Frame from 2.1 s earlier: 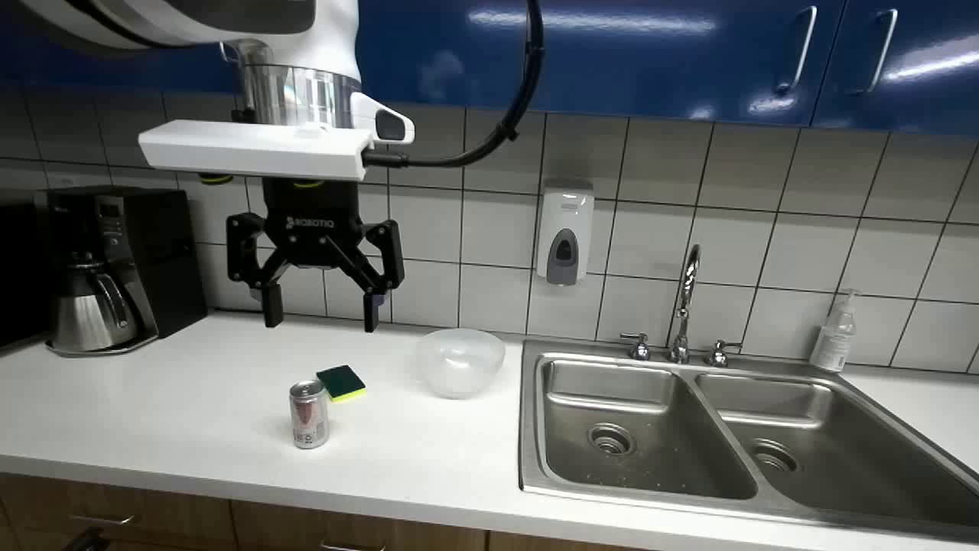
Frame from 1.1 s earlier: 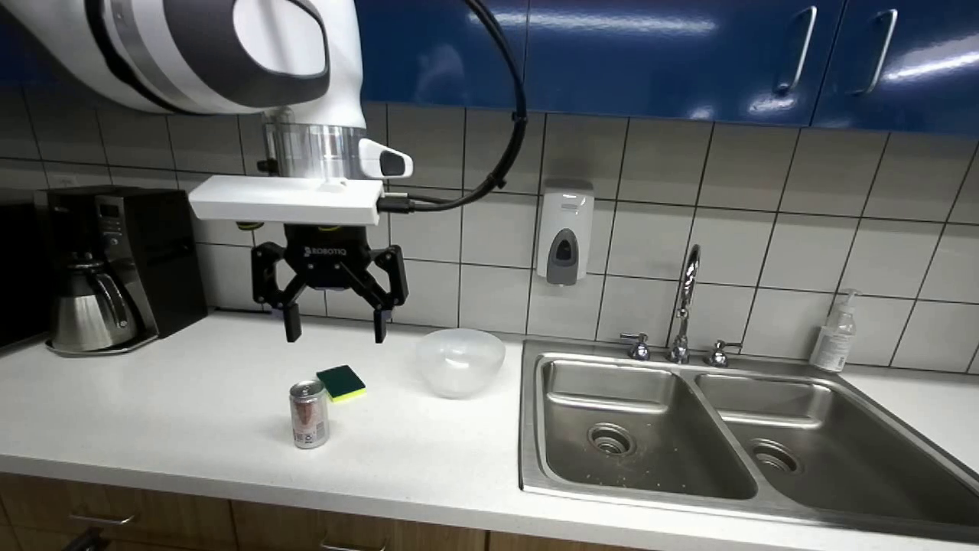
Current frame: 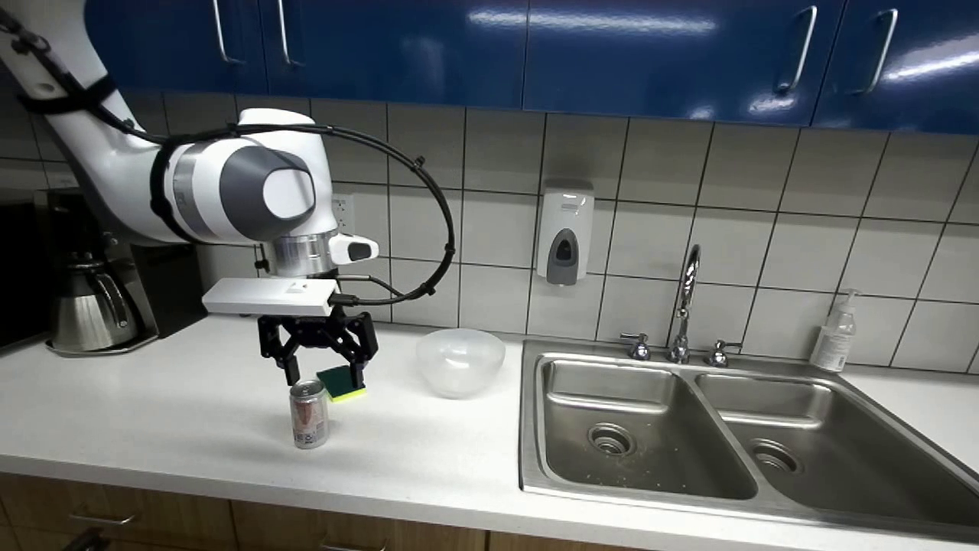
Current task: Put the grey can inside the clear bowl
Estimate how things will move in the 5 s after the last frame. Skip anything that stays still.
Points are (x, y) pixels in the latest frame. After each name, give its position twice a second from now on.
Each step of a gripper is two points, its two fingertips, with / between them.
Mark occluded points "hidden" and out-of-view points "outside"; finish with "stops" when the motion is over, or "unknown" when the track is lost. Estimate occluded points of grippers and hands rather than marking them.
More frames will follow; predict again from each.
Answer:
grey soda can: (309, 415) (309, 415) (309, 415) (309, 415) (309, 415) (310, 415) (313, 411) (334, 392) (367, 363) (400, 335) (433, 333)
gripper: (357, 383)/(296, 383) (342, 381)/(288, 380) (332, 382)/(283, 379) (328, 395)/(281, 392) (329, 400)/(282, 398) (332, 409)/(291, 407) (328, 410)/(297, 409) (335, 374)/(303, 370) (372, 335)/(340, 331) (415, 325)/(384, 321) (457, 329)/(428, 326)

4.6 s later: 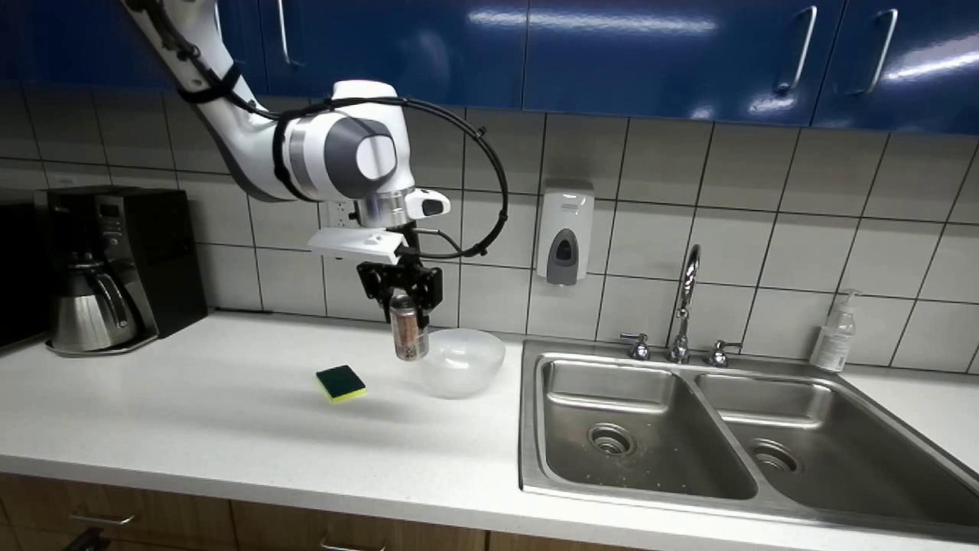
grey soda can: (407, 329) (439, 334) (463, 337) (472, 339) (468, 344) (461, 350) (460, 354) (462, 357) stops
gripper: (424, 326)/(393, 322) (463, 330)/(434, 327) (477, 339)/(450, 337) (487, 339)/(462, 337) (484, 341)/(459, 341) (475, 353)/(451, 351) (474, 357)/(451, 355) (477, 359)/(453, 356) (485, 351)/(451, 346) (492, 335)/(457, 330) (477, 336)/(440, 329)

